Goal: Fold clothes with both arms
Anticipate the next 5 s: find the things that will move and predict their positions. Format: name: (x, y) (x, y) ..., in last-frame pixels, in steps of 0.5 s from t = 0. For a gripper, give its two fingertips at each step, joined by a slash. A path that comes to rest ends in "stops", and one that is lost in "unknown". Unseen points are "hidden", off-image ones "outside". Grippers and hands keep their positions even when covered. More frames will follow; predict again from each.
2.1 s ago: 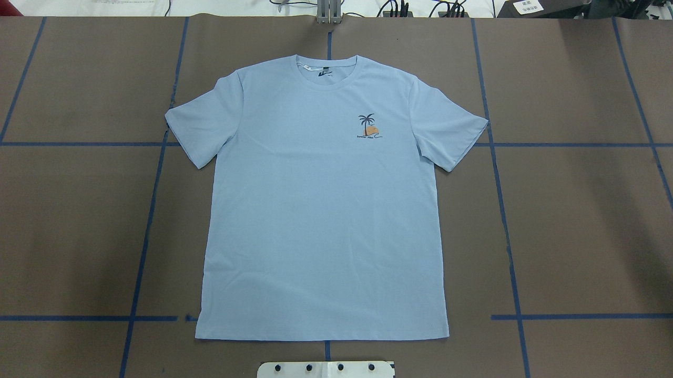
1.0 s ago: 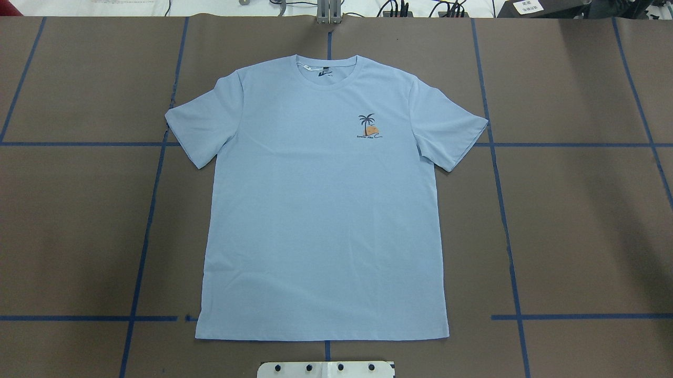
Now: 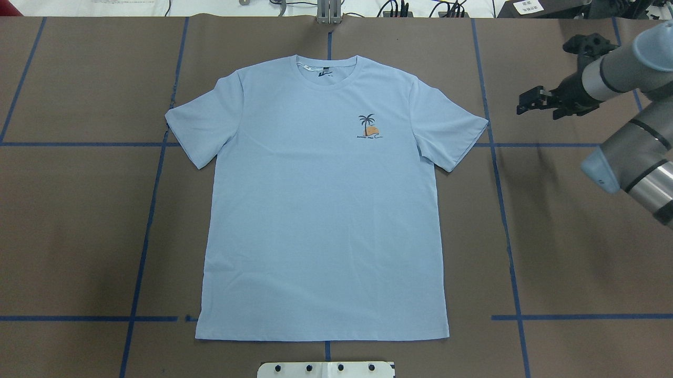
robot's left gripper: outside outside outside outside outside outside (12, 116)/(41, 122) (115, 109)/(147, 107) (152, 116)/(181, 111) (163, 121)/(185, 118) (173, 120)/(186, 119)
robot's right gripper: (519, 112)/(552, 116) (476, 105)/(507, 111) (472, 120)/(495, 123) (470, 120)/(475, 121) (410, 111)/(410, 111) (371, 107)/(373, 107) (354, 110)/(381, 119) (435, 132)/(472, 146) (482, 138)/(518, 154) stops

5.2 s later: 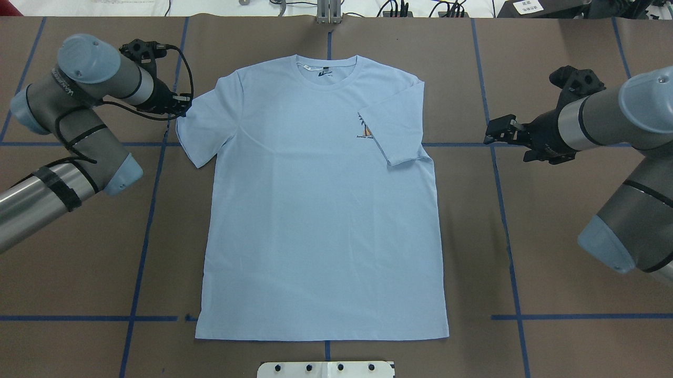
robot's left gripper: (183, 115)/(187, 114) (230, 107)/(231, 106) (281, 115)/(285, 113) (280, 134)/(309, 122) (262, 148)/(298, 134) (261, 148)/(297, 135) (260, 149)/(296, 135) (260, 148)/(296, 135) (257, 152)/(292, 138) (228, 218)/(264, 203) (195, 290)/(232, 276)
robot's right gripper: (486, 140)/(523, 156) (490, 143)/(526, 159) (490, 143)/(526, 159) (463, 175)/(499, 192) (437, 265)/(473, 286) (436, 317)/(468, 339) (433, 329)/(464, 349) (433, 332)/(452, 345) (440, 334)/(441, 334) (439, 328)/(439, 328) (439, 328)/(440, 328)

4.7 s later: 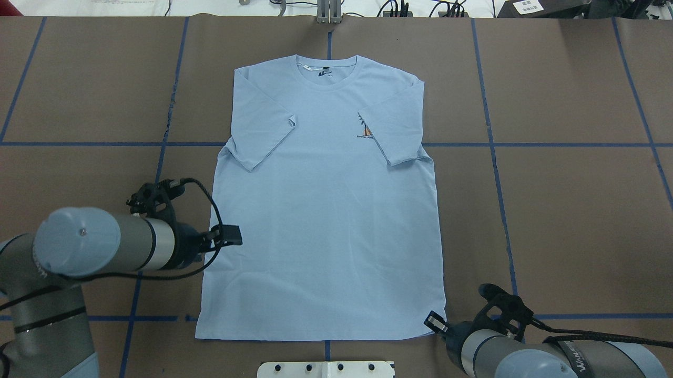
light blue T-shirt: (324, 202) (324, 202) (324, 202) (324, 202) (324, 202) (327, 203) (331, 207) (334, 213) (335, 194) (334, 167) (332, 151)
robot's left gripper: (207, 251)/(244, 236) (192, 305)/(229, 291) (192, 335)/(223, 324) (198, 342)/(221, 333) (207, 340)/(218, 335) (213, 338)/(213, 338) (217, 356)/(217, 355) (217, 353)/(217, 353) (240, 245)/(240, 245) (236, 147)/(237, 147) (231, 96)/(231, 95)
robot's right gripper: (439, 328)/(439, 328) (439, 328)/(439, 328) (439, 328)/(439, 328) (439, 328)/(439, 328) (439, 328)/(440, 328) (440, 328)/(440, 328) (459, 343)/(459, 343) (480, 339)/(481, 339) (453, 252)/(453, 252) (444, 160)/(444, 160) (433, 105)/(433, 105)

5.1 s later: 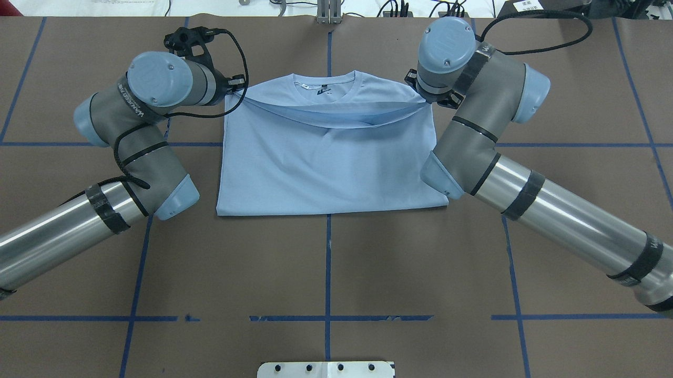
light blue T-shirt: (331, 148) (329, 142) (329, 142) (329, 142) (329, 142) (329, 142) (329, 142) (344, 163) (365, 196) (387, 228) (399, 264)
robot's left gripper: (231, 90)/(231, 90) (230, 82)/(230, 82) (221, 78)/(234, 75) (216, 72)/(235, 69) (215, 75)/(233, 71) (214, 75)/(233, 72) (214, 76)/(232, 72) (213, 76)/(232, 72) (216, 73)/(235, 69) (223, 92)/(241, 88) (242, 132)/(264, 124)
robot's right gripper: (431, 100)/(431, 100) (427, 93)/(428, 93) (415, 89)/(426, 95) (423, 147)/(439, 158) (434, 184)/(454, 198) (433, 189)/(454, 204) (432, 193)/(450, 206) (439, 199)/(440, 199) (450, 210)/(451, 211) (473, 332)/(474, 332) outside

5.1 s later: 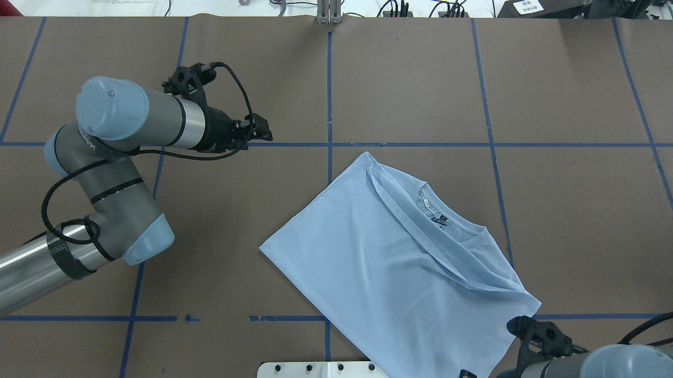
light blue T-shirt: (401, 271) (401, 271) (401, 271) (401, 271) (399, 268) (371, 240) (344, 193) (335, 183) stops
robot's left gripper: (248, 144)/(270, 135) (251, 223)/(283, 206) (262, 258)/(285, 245) (272, 256)/(280, 252) (273, 241)/(273, 240) (270, 165)/(271, 164) (287, 78)/(288, 77) (274, 88)/(291, 80) (256, 102)/(276, 93) (253, 105)/(273, 96) (252, 106)/(272, 98)
robot's right gripper: outside (460, 286)/(499, 317) (452, 254)/(487, 286) (452, 253)/(487, 285) (452, 253)/(487, 284) (447, 248)/(482, 279) (435, 243)/(469, 274) (397, 236)/(430, 264) (387, 259)/(421, 270) (387, 266)/(412, 266) (397, 258)/(397, 258)

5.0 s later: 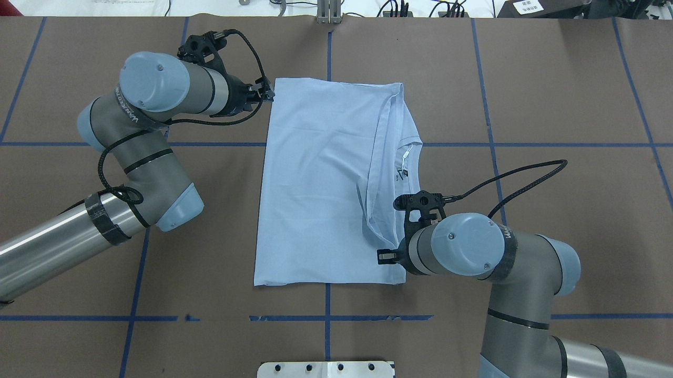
robot's left gripper: (252, 106)/(272, 97) (253, 106)/(273, 98) (254, 106)/(273, 97) (253, 106)/(273, 97) (248, 105)/(267, 96) (245, 106)/(265, 97) (245, 106)/(265, 97) (245, 106)/(265, 97) (245, 106)/(265, 97) (245, 106)/(264, 97) (245, 142)/(263, 131)
robot's right gripper: (397, 258)/(397, 258) (406, 265)/(406, 265) (410, 277)/(410, 277) (395, 276)/(423, 279) (387, 262)/(415, 280) (381, 255)/(410, 279) (383, 259)/(411, 283) (385, 262)/(410, 283) (391, 268)/(403, 278) (395, 272)/(396, 273) (394, 273)/(395, 275)

